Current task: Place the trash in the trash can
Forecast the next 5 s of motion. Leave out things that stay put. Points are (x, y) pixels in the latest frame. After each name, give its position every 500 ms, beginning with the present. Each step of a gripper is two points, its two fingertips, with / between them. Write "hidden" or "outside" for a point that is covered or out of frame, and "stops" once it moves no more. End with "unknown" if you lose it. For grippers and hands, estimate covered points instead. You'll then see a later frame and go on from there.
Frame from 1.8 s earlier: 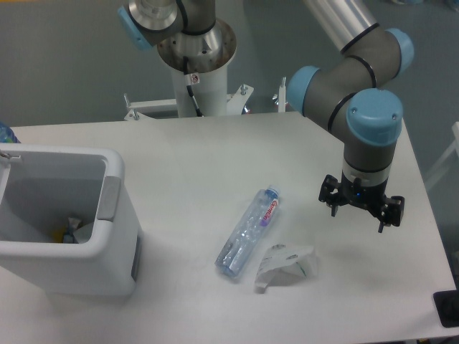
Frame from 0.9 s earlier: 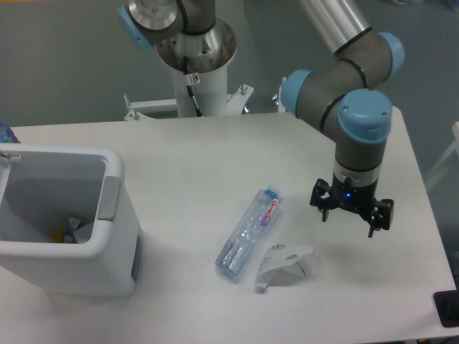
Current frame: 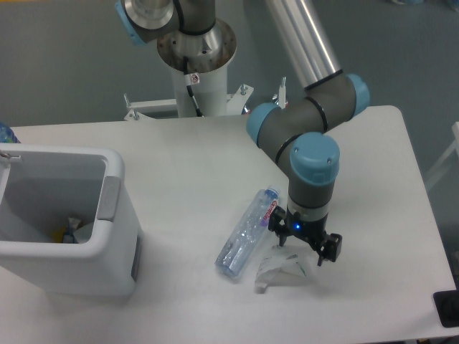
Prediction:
crumpled white wrapper: (286, 266) (288, 278) (285, 270) (219, 248) (96, 209) (46, 194) (61, 209) (76, 224) stops
black two-finger gripper: (281, 245)/(320, 265) (296, 261)/(301, 264) (283, 250)/(288, 252) (216, 225)/(221, 226) (98, 186)/(104, 187) (62, 172)/(78, 178) (112, 186)/(149, 200) (161, 200)/(219, 222) (223, 229)/(273, 250) (214, 238)/(255, 259) (212, 250)/(249, 267)

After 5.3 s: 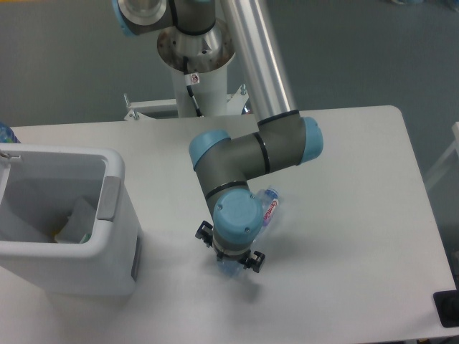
clear plastic bottle: (248, 232) (248, 232) (248, 234) (263, 237) (234, 220) (152, 187) (73, 172) (39, 198) (44, 230) (39, 235) (39, 234)
black two-finger gripper: (212, 257)/(246, 272) (213, 267)/(242, 277) (218, 271)/(238, 279) (232, 270)/(256, 282) (199, 244)/(232, 264) (113, 188)/(152, 221) (36, 158)/(60, 198) (0, 163)/(1, 205) (0, 172)/(23, 224) (65, 190)/(116, 239) (211, 215)/(265, 242)

